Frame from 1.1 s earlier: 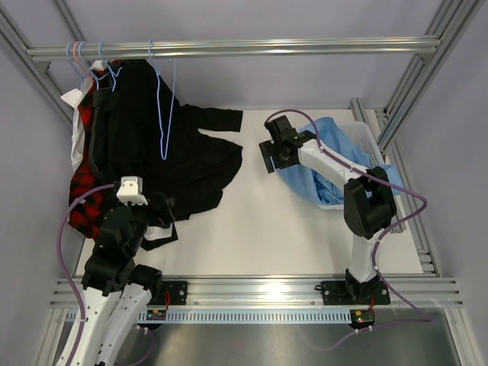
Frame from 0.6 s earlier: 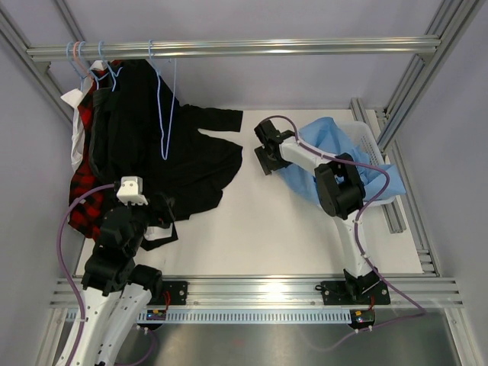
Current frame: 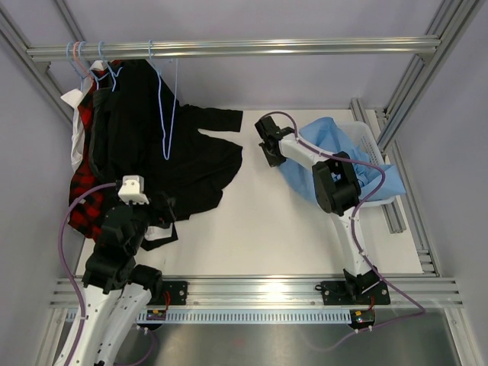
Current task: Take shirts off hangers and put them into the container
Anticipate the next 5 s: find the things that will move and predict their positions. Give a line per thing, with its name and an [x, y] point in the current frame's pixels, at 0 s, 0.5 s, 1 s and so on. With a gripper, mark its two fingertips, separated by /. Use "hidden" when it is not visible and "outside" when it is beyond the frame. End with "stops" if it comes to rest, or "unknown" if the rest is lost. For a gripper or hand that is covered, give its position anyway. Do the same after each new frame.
robot's right gripper: [279, 164]/[279, 164] [298, 108]/[298, 108] [364, 129]/[364, 129] [356, 159]/[356, 159] [346, 174]/[349, 176] [366, 150]/[381, 159] [357, 172]/[370, 182] [338, 173]/[347, 180] [376, 156]/[389, 167] [357, 178]/[368, 187] [349, 174]/[362, 183]

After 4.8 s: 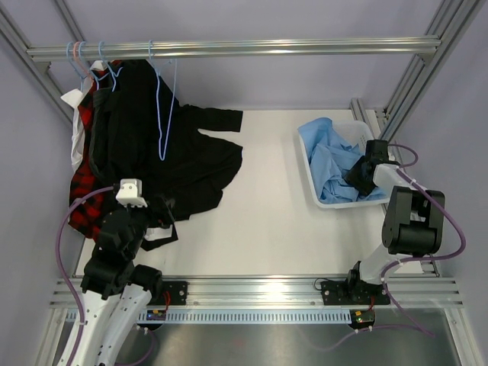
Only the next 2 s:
robot's left gripper: [144, 199]/[173, 198] [141, 197]/[170, 195] [113, 195]/[146, 192] [104, 209]/[137, 205] [101, 213]/[134, 208]
robot's right gripper: [346, 183]/[357, 191] [367, 134]/[390, 148] [389, 142]/[421, 154] [387, 177]/[421, 184] [389, 186]/[424, 193]

